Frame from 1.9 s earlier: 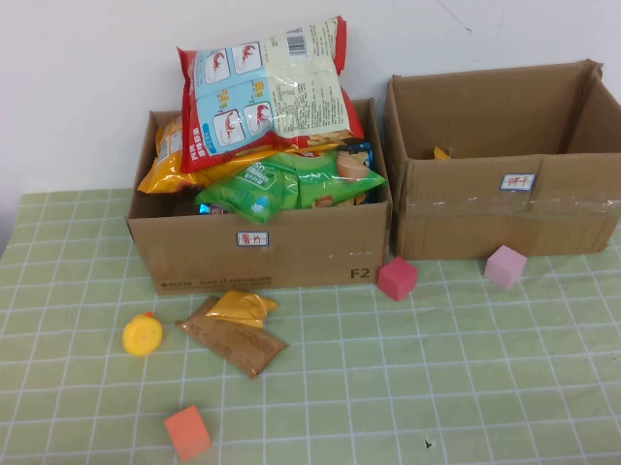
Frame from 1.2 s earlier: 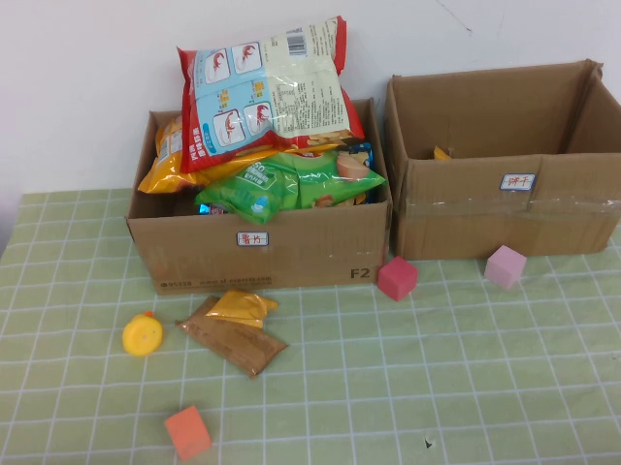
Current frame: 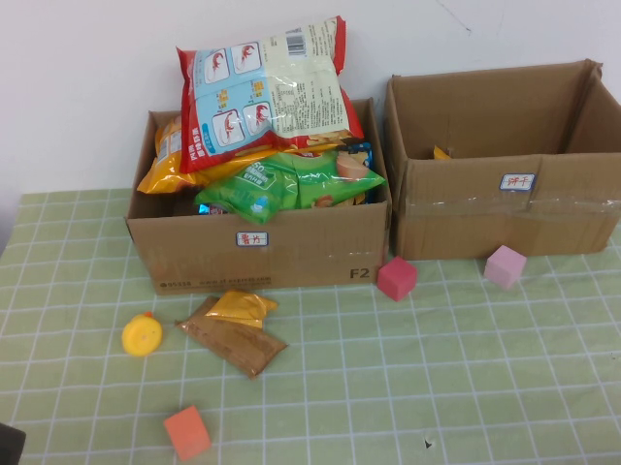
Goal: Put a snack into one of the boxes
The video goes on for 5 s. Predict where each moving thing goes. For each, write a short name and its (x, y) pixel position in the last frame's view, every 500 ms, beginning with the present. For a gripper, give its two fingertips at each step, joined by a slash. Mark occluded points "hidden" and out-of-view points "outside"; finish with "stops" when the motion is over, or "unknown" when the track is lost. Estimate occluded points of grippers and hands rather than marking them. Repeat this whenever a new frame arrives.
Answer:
small golden snack packet: (242, 308) (242, 308) (242, 308) (242, 308) hidden hidden (244, 307) (266, 290) (376, 192) (466, 108) (482, 105)
robot's left gripper: (3, 436)/(3, 436) (56, 415)/(56, 415) (117, 381)/(117, 381) (192, 308)/(244, 332) (220, 308)/(277, 325) (219, 308)/(273, 322) (228, 315)/(270, 323) (256, 327)/(257, 328) (316, 265)/(318, 266) (467, 109)/(468, 109) (482, 131)/(483, 131)

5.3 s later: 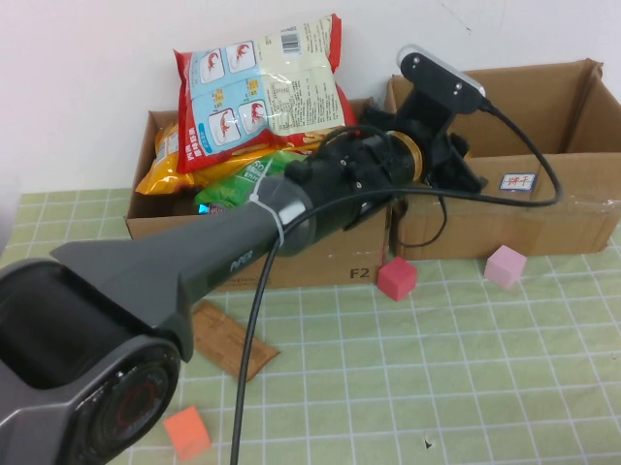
long brown snack packet: (225, 341) (225, 341) (225, 341) (225, 341) (225, 341) (225, 341) (226, 341) (228, 340) (241, 337) (249, 335) (249, 335)
robot's left gripper: (454, 129)/(473, 138) (394, 103)/(425, 114) (326, 219)/(326, 220) (231, 338)/(255, 347) (224, 354)/(267, 331) (231, 358)/(270, 333) (228, 377)/(267, 351) (235, 374)/(267, 351) (246, 364)/(259, 359) (252, 385)/(252, 385) (241, 372)/(301, 363)

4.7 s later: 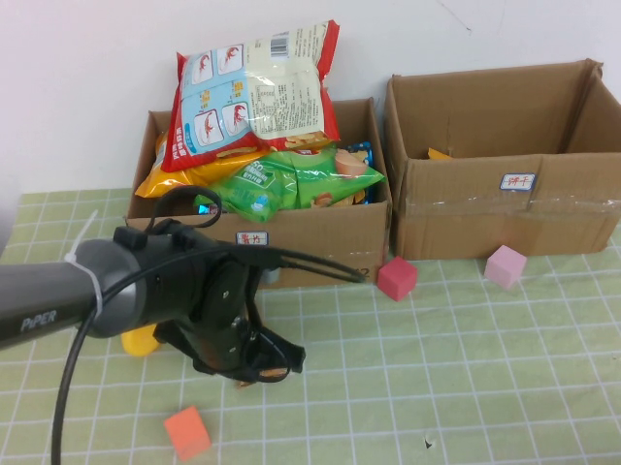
long brown snack packet: (249, 335) (249, 335) (250, 339) (252, 347) (254, 356) (299, 357) (496, 189) (493, 56) (472, 51) (456, 122) (450, 171)
robot's left gripper: (254, 374)/(267, 375) (248, 373)/(308, 360) (243, 373)/(301, 357) (248, 384)/(305, 367) (251, 386)/(289, 381) (270, 383)/(309, 405) (435, 232)/(481, 259) (458, 91)/(502, 108) (445, 77)/(483, 88) (424, 116)/(467, 123) (374, 3)/(380, 5)

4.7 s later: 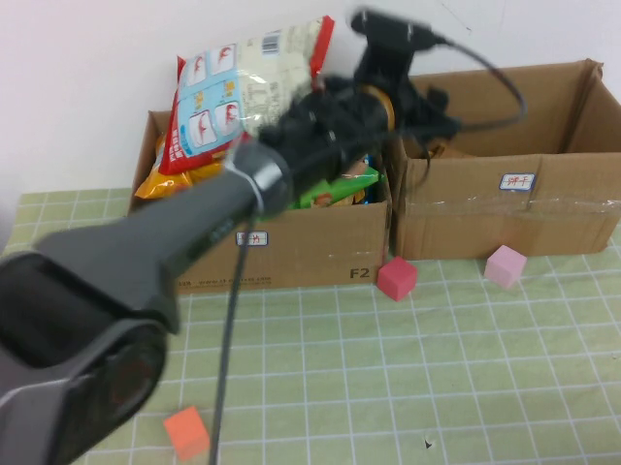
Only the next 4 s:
robot's left gripper: (409, 84)/(451, 90) (369, 7)/(370, 8) (266, 208)/(266, 208) (90, 359)/(90, 359) (7, 431)/(7, 431) outside outside stops

